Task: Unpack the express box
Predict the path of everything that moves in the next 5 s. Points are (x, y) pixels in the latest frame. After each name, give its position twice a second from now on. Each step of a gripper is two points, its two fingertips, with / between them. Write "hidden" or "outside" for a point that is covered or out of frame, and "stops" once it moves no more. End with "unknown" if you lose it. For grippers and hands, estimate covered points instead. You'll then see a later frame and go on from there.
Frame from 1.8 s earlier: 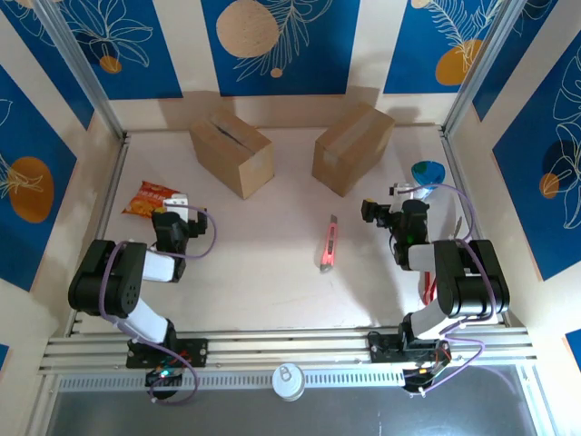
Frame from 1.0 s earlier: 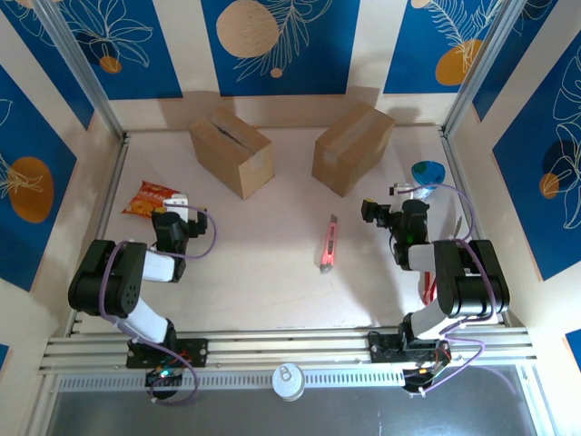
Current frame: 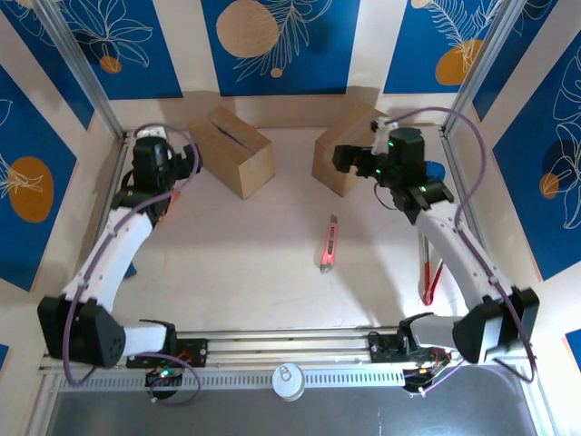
taped cardboard box: (232, 153) (232, 153) (233, 153) (234, 154) (235, 164) (238, 186) (243, 203) (251, 211) (257, 221) stops
robot's left gripper: (155, 160)/(190, 150) (174, 144)/(203, 133) (180, 124)/(207, 118) (193, 120)/(218, 117) (205, 130)/(226, 126) (205, 150)/(225, 144) (203, 181)/(226, 174) (210, 186)/(232, 179) (221, 193)/(244, 187) (219, 195)/(243, 189) (220, 188)/(244, 183)
robot's right gripper: (338, 150)/(370, 151) (254, 136)/(280, 130) (246, 140)/(270, 135) (248, 145)/(270, 142) (246, 153)/(264, 154) (248, 180)/(266, 180) (260, 196)/(281, 196) (268, 207)/(291, 208) (275, 220)/(299, 222) (279, 221)/(306, 224) (288, 222)/(317, 226)

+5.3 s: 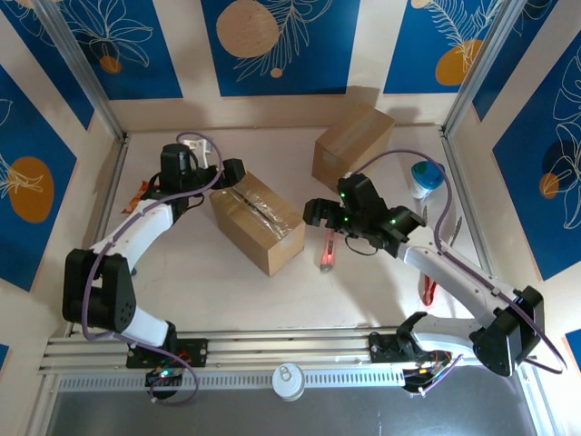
pink utility knife: (330, 244) (330, 244) (330, 244) (330, 244) (330, 243) (325, 240) (303, 227) (291, 218) (289, 213) (300, 195) (302, 189)
robot's left gripper: (220, 171)/(244, 166) (192, 188)/(214, 184) (195, 239)/(205, 236) (201, 228)/(211, 224) (201, 226)/(212, 221) (196, 201)/(217, 196) (269, 199)/(288, 198) (283, 197)/(295, 196) (289, 196)/(290, 196) (302, 183)/(303, 183) (305, 170)/(306, 171)
robot's right gripper: (310, 212)/(342, 218) (320, 243)/(349, 247) (316, 251)/(340, 254) (319, 253)/(340, 256) (329, 254)/(339, 256) (325, 244)/(333, 245) (303, 236)/(310, 234) (293, 231)/(299, 229) (289, 229)/(297, 226) (298, 221)/(307, 211) (301, 211)/(302, 203)

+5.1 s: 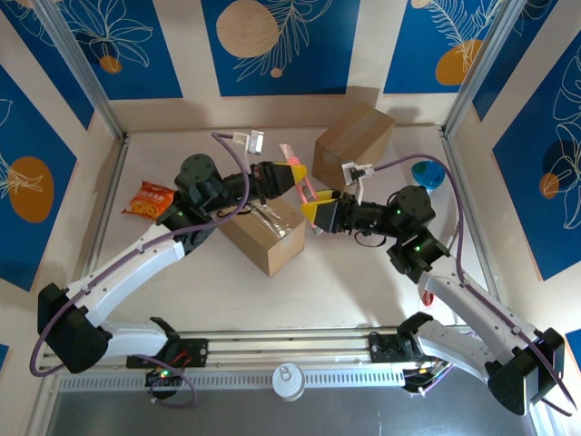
pink utility knife: (302, 188) (302, 188) (305, 187) (311, 187) (323, 193) (321, 198) (317, 200) (296, 195) (280, 190) stops
robot's left gripper: (305, 170)/(305, 170) (305, 169)/(305, 170) (305, 170)/(306, 170) (283, 174)/(297, 181) (203, 192)/(203, 192) (204, 201)/(204, 201) (217, 193)/(217, 193) (200, 198)/(208, 193) (213, 203)/(228, 192) (227, 208)/(240, 196) (233, 210)/(243, 201)
robot's right gripper: (302, 207)/(302, 200) (294, 204)/(294, 199) (295, 199)/(295, 196) (304, 192)/(305, 191) (314, 198)/(317, 197) (312, 205)/(315, 205) (310, 203)/(314, 202) (291, 201)/(295, 199) (277, 195)/(281, 193) stops

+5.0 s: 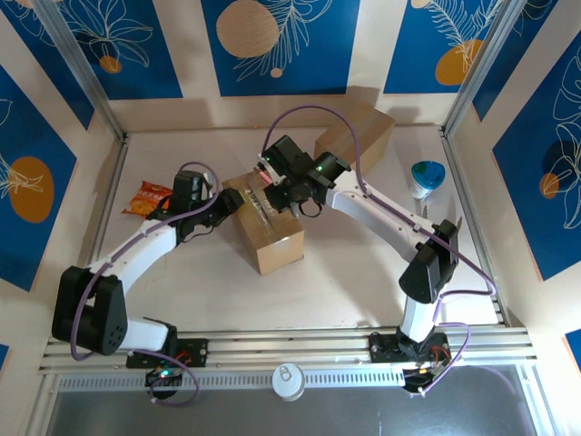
pink utility knife: (276, 192) (265, 191) (263, 195) (263, 195) (263, 196) (262, 197) (262, 200) (263, 203) (264, 206) (266, 211) (269, 217)
robot's right gripper: (275, 198)/(279, 195) (265, 197)/(270, 195) (263, 201)/(268, 198) (263, 202)/(267, 199) (261, 203)/(265, 200) (261, 202)/(266, 200) (261, 204)/(266, 201) (262, 208)/(267, 206) (265, 212)/(269, 210) (267, 216)/(272, 213) (270, 224)/(274, 222)

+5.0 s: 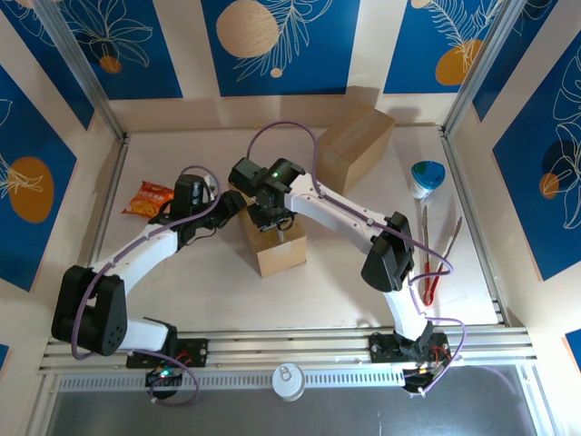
pink utility knife: (269, 217) (273, 226) (277, 234) (280, 245) (280, 259) (288, 269) (303, 275) (318, 282) (304, 264) (313, 235) (320, 222)
robot's left gripper: (237, 211)/(246, 202) (237, 211)/(246, 203) (237, 211)/(246, 203) (237, 211)/(246, 203) (237, 211)/(246, 203) (237, 211)/(246, 203) (228, 193)/(242, 183) (216, 156)/(223, 153) (238, 163)/(245, 161) (224, 187)/(231, 185) (211, 215)/(221, 212)
robot's right gripper: (270, 224)/(274, 222) (274, 235)/(279, 233) (280, 246)/(285, 243) (281, 255)/(286, 253) (282, 271)/(287, 269) (285, 284)/(290, 281) (323, 273)/(329, 272) (321, 285)/(327, 284) (305, 268)/(310, 267) (315, 241)/(320, 240) (320, 222)/(325, 222)

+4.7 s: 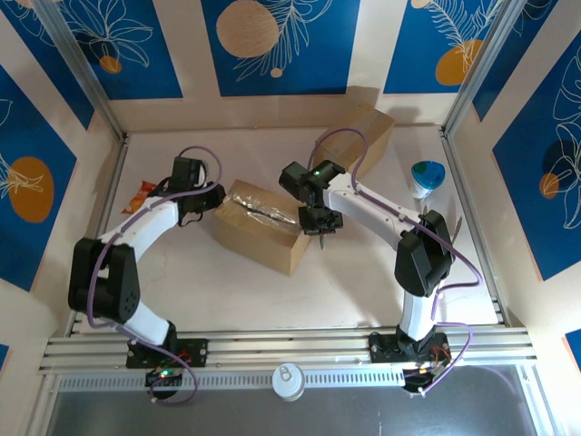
pink utility knife: (320, 223) (320, 222) (321, 224) (322, 229) (322, 227) (326, 223) (332, 224) (330, 228) (328, 233) (328, 244) (326, 249)
robot's left gripper: (217, 199)/(224, 196) (204, 218)/(218, 214) (202, 213)/(217, 209) (199, 204)/(220, 199) (184, 194)/(212, 185) (199, 205)/(227, 196) (215, 198)/(243, 195) stops
robot's right gripper: (320, 232)/(324, 232) (319, 221)/(324, 221) (319, 230)/(323, 230) (323, 237)/(328, 236) (319, 233)/(324, 233) (320, 227)/(325, 227) (329, 230)/(333, 230) (330, 232)/(335, 232) (328, 235)/(333, 235) (323, 256)/(328, 257) (315, 251)/(319, 253)

